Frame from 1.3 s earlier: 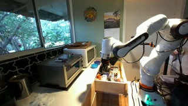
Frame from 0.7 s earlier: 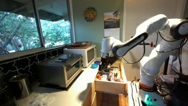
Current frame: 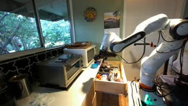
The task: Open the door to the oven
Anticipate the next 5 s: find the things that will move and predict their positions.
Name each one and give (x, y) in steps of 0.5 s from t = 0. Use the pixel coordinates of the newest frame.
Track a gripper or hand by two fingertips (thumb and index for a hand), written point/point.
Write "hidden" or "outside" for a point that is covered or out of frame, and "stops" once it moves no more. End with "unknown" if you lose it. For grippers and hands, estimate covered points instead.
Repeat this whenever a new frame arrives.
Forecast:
human hand: outside outside outside outside (177, 51)/(174, 54) (176, 55)/(173, 57) (177, 59)/(174, 61) (176, 59)/(173, 61) (178, 57)/(175, 59) (176, 55)/(173, 58) (175, 55)/(172, 58)
gripper: (102, 62)/(96, 63) (100, 60)/(93, 59) (93, 59)/(86, 56) (91, 59)/(84, 55) (87, 61)/(80, 56) (87, 61)/(80, 56) (85, 62)/(79, 58) (83, 63)/(77, 59) (83, 64)/(77, 60) (85, 66)/(79, 62) (90, 68)/(84, 64)

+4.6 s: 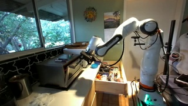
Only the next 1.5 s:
toaster oven glass door: (75, 70) (77, 72) (79, 74) (81, 77)
human hand: (175, 55)/(172, 58) (175, 56)/(172, 58) (175, 55)/(172, 57) (174, 51)/(172, 53)
gripper: (86, 66)/(80, 62) (91, 68)/(85, 65) (96, 72)/(90, 68) (99, 73)/(92, 70)

